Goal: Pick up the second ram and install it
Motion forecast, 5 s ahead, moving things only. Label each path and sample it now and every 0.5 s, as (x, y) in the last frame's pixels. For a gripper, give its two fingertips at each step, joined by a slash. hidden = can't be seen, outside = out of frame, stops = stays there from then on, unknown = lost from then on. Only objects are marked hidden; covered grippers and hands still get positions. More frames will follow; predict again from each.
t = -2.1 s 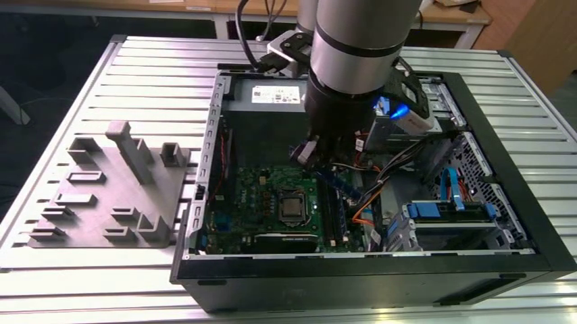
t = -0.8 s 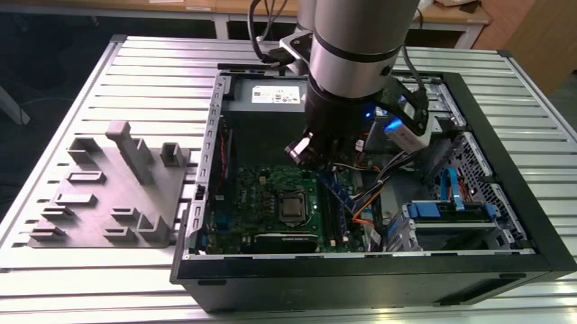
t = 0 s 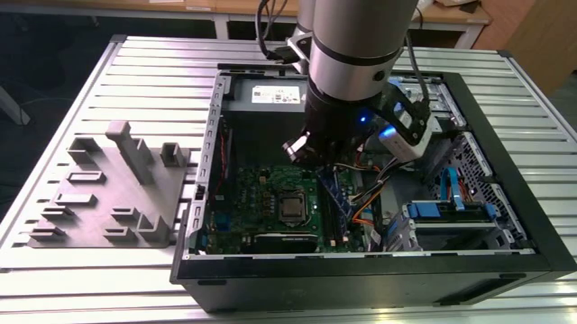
dark blue RAM stick: (325, 177) (326, 180) (327, 182) (328, 184) (328, 186) (328, 188) (328, 190) (330, 192) (334, 193) stops
gripper: (326, 178)/(326, 178) (327, 179)/(327, 179) (327, 180)/(327, 180) (328, 182)/(328, 182) (328, 183)/(328, 183) (329, 185)/(329, 185) (329, 185)/(329, 185) (330, 185)/(330, 185) (335, 185)/(335, 185) stops

